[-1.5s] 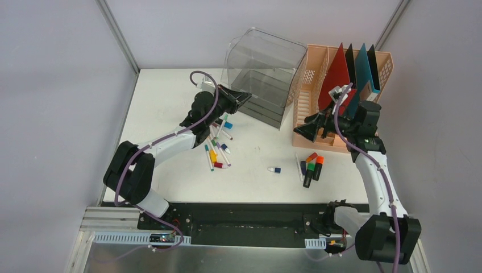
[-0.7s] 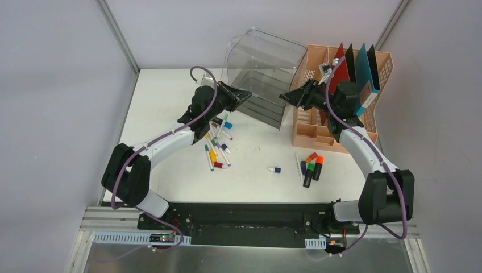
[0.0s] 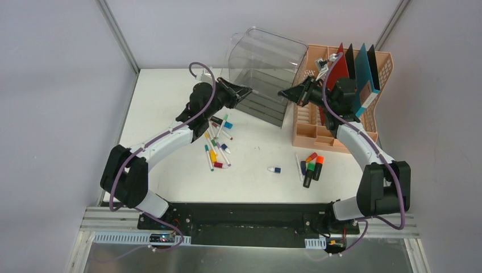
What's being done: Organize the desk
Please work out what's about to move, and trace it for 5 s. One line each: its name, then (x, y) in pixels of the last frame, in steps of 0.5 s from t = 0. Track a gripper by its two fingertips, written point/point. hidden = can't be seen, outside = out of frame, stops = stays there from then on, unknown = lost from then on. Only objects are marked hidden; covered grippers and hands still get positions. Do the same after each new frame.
robot's left gripper: (252, 89)/(252, 89) (238, 104)/(250, 102) (214, 119)/(231, 118) (211, 123)/(226, 116) (226, 133)/(239, 132) (216, 120)/(226, 115) (218, 120)/(227, 115) (217, 123)/(225, 118) (216, 122)/(225, 117) (222, 116)/(228, 113) (222, 122)/(228, 118)

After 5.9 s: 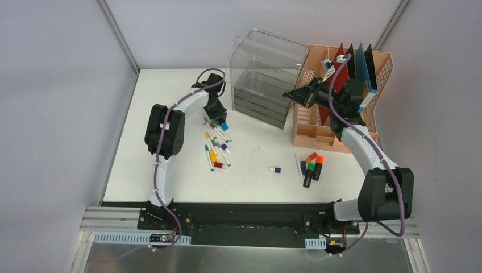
blue-capped black highlighter: (221, 121) (223, 119) (239, 110) (248, 98) (254, 92) (260, 92) (264, 93) stops
robot's left gripper: (220, 123)/(224, 120) (222, 122)/(226, 120) (240, 114)/(242, 112) (249, 99)/(249, 97) (254, 91)/(255, 88) (257, 92)/(257, 88) (257, 92)/(258, 85) (252, 100)/(253, 94) (233, 110)/(236, 107) (205, 113)/(219, 114) (227, 101)/(230, 95)

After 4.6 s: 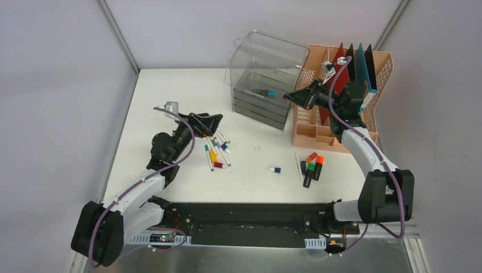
robot's left gripper: (208, 113)/(221, 114) (231, 97)/(232, 90) (234, 83)/(233, 74) (238, 79)/(239, 71) (238, 75)/(238, 69) (239, 69)/(239, 62) stops
robot's right gripper: (284, 95)/(284, 95) (284, 95)/(284, 95) (284, 95)/(284, 95) (284, 95)/(285, 95) (288, 103)/(292, 97) (301, 133)/(312, 113) (311, 168)/(322, 156) (316, 167)/(324, 161) (314, 167)/(321, 163) (318, 172)/(326, 166) (322, 173)/(325, 171)

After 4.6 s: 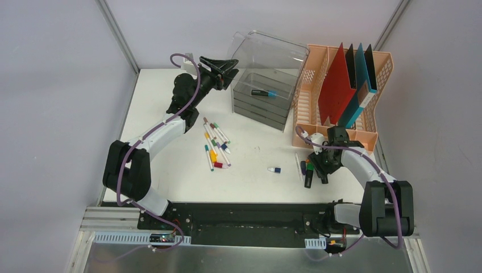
orange-capped black highlighter: (322, 172) (324, 172) (320, 164) hidden hidden hidden (282, 87) stops
robot's right gripper: (319, 175)/(327, 169) (323, 173)/(326, 171) (319, 167)/(322, 164) (280, 146)/(280, 141) (262, 112)/(263, 108) (269, 91)/(269, 87) (265, 99)/(268, 81) (258, 127)/(259, 105) (282, 164)/(285, 141) (305, 181)/(313, 163) (305, 179)/(314, 165)

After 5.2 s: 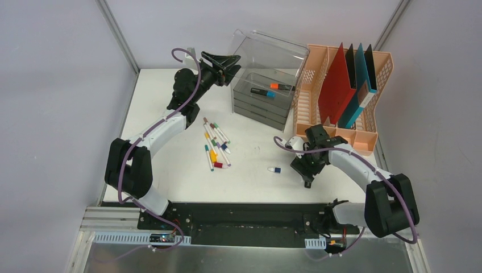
green-capped black highlighter: (309, 175) (310, 176) (315, 178) (316, 174) (296, 155) (276, 136) (264, 117) (272, 106) (276, 101) stops
robot's right gripper: (305, 179)/(314, 166) (308, 181)/(315, 170) (312, 178)/(314, 175) (314, 176)/(317, 172) (298, 164)/(299, 159) (267, 144)/(266, 140) (259, 110)/(259, 106) (272, 96)/(272, 79) (263, 108)/(265, 88) (265, 139)/(265, 116) (281, 160)/(284, 136)

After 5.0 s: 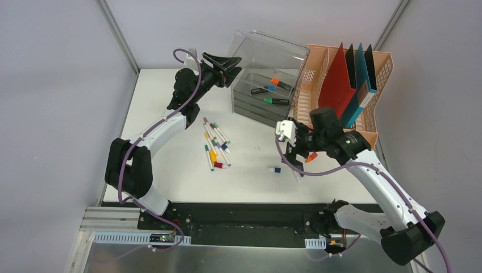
clear organizer lid: (269, 59) (268, 68) (268, 75) stops
smoky transparent drawer: (262, 106) (262, 106) (262, 106) (262, 106) (262, 106) (262, 106) (262, 106) (262, 109) (259, 115) stops
robot's left gripper: (241, 67)/(241, 58) (242, 81)/(243, 73) (242, 105)/(244, 96) (239, 123)/(242, 114) (242, 119)/(245, 111) (255, 115)/(257, 110) (257, 109)/(257, 109) (256, 112)/(256, 112) (249, 122)/(250, 122) (240, 134)/(245, 130) (221, 126)/(234, 125)
robot's right gripper: (282, 161)/(285, 136) (289, 159)/(297, 138) (290, 158)/(299, 138) stops

